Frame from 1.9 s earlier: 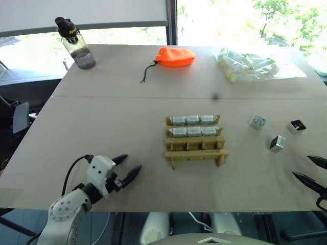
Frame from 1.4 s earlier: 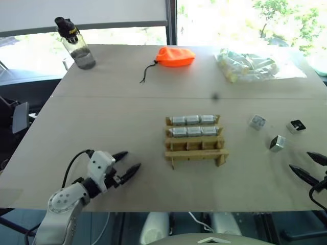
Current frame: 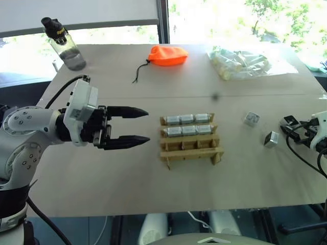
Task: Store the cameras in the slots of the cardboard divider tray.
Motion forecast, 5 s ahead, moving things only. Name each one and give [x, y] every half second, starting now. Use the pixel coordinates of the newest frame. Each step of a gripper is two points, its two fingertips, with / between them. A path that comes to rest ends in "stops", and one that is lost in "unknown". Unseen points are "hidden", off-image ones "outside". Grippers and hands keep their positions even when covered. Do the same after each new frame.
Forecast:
small silver cube camera with black face: [289, 123] [283, 110] [237, 112] [196, 120] [188, 124] [187, 128] [186, 132] [182, 132] [175, 136] [178, 139] [179, 139]
small silver cube camera with black face: [271, 139] [271, 139] [273, 140] hidden hidden hidden hidden hidden hidden [277, 142] [277, 142]
small silver cube camera with gray face: [251, 119] [251, 118] hidden hidden hidden hidden hidden hidden [259, 121] stops
left gripper: [149, 114]/[150, 139] [150, 111]/[152, 135] [162, 112]/[166, 132] [176, 114]/[182, 129] [181, 115]/[189, 127] [181, 120]/[188, 130] [182, 125]/[186, 134] [178, 125]/[181, 134] [172, 129]/[173, 138] [176, 132]/[180, 142] [177, 132]/[181, 142]
right gripper: [296, 121]/[280, 126] [288, 108]/[275, 114] [239, 105]/[233, 119] [195, 110]/[196, 126] [186, 113]/[188, 128] [184, 118]/[187, 131] [183, 122]/[186, 135] [197, 117]/[199, 135] [225, 116]/[224, 145] [249, 157]/[248, 185] [266, 157]/[262, 186]

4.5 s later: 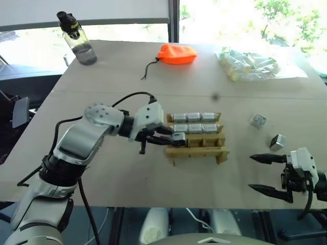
small silver cube camera with black face: [178, 139] [179, 139] [179, 141] [179, 144] [179, 145] [178, 145] [178, 145] [177, 145] [178, 146] stops
small silver cube camera with black face: [277, 142] [277, 142] [277, 142] [277, 142] [276, 141] [275, 141] [271, 139] [246, 133] [221, 135] [203, 141] [198, 143]
left gripper: [176, 132]/[180, 142] [177, 132]/[181, 142] [178, 132]/[181, 148] [179, 132]/[180, 154] [174, 121]/[176, 148] [166, 106]/[169, 136] [164, 107]/[165, 139] [161, 108]/[164, 140] [155, 116]/[159, 147] [149, 125]/[154, 157] [147, 129]/[152, 160]
right gripper: [249, 157]/[248, 185] [266, 157]/[262, 186] [266, 155]/[261, 183] [266, 154]/[260, 181] [279, 148]/[264, 165] [293, 139]/[267, 141] [277, 137]/[259, 135] [252, 127]/[239, 132] [223, 128]/[216, 138] [202, 133]/[198, 145] [197, 135]/[195, 148]

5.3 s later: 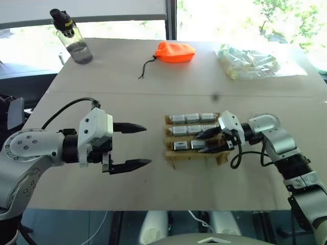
small silver cube camera with gray face: [258, 120] hidden [253, 118] [253, 117] [237, 112] [208, 117] [207, 121] [206, 125] [209, 129] [214, 134] [218, 138]
left gripper: [147, 129]/[152, 161] [150, 125]/[154, 157] [160, 111]/[162, 142] [164, 111]/[167, 141] [181, 108]/[186, 134] [204, 106]/[213, 123] [202, 111]/[209, 124] [200, 115]/[205, 125] [203, 120]/[207, 129] [209, 126]/[213, 136] [213, 131]/[216, 142]
right gripper: [196, 137]/[198, 151] [241, 94]/[230, 114] [266, 113]/[253, 125] [258, 112]/[247, 123] [239, 106]/[233, 119] [209, 107]/[208, 122] [207, 110]/[207, 125] [204, 114]/[206, 129] [222, 121]/[224, 138] [253, 131]/[254, 151] [278, 139]/[278, 162]

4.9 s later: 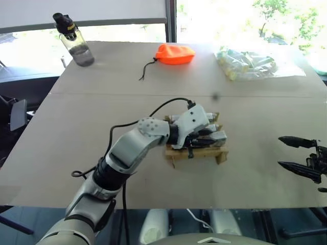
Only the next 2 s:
small silver cube camera with gray face: [218, 138] [216, 139] [214, 139] [213, 141] [212, 143]
left gripper: [214, 131]/[217, 141] [211, 133]/[214, 143] [209, 133]/[213, 143] [208, 132]/[212, 149] [206, 131]/[212, 156]

